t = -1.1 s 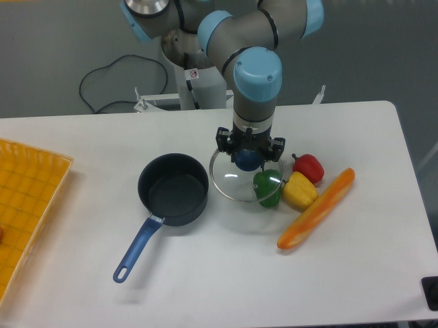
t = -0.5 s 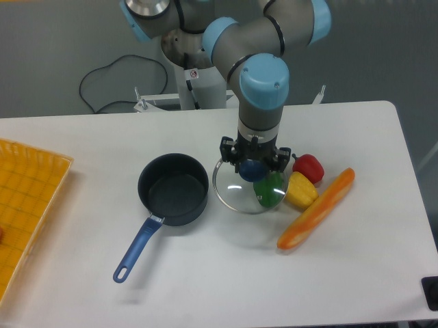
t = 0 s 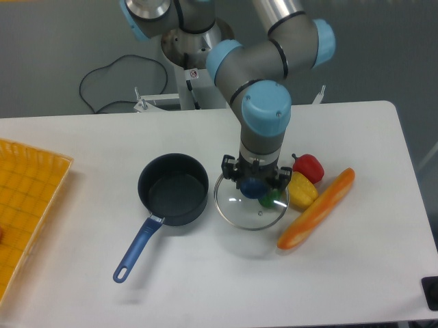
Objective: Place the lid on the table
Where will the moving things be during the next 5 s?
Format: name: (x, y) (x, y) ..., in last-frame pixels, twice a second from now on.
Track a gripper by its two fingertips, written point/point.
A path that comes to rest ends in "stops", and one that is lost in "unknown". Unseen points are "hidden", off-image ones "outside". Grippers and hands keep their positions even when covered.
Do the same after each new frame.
glass lid with blue knob: (251, 201) (249, 219) (246, 232) (243, 240) (239, 244) (235, 248) (234, 253) (232, 256) (229, 257) (225, 258) (225, 258)
gripper: (263, 192)/(243, 188) (260, 211)/(240, 207) (258, 224)/(239, 221) (254, 230)/(235, 228) (249, 236)/(230, 235) (246, 238)/(227, 236) (245, 242)/(226, 240) (244, 247)/(224, 246) (240, 248)/(220, 246) (236, 248)/(217, 247) (236, 248)/(215, 247)

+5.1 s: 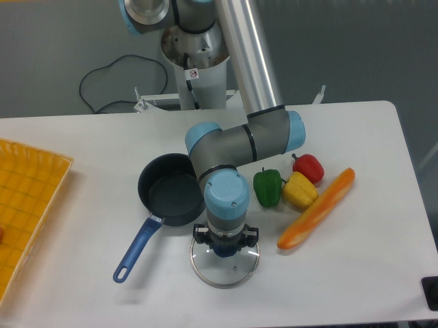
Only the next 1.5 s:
gripper: (236, 248)/(215, 247) (241, 248)/(211, 246) (246, 246)/(209, 244) (260, 240)/(222, 233)

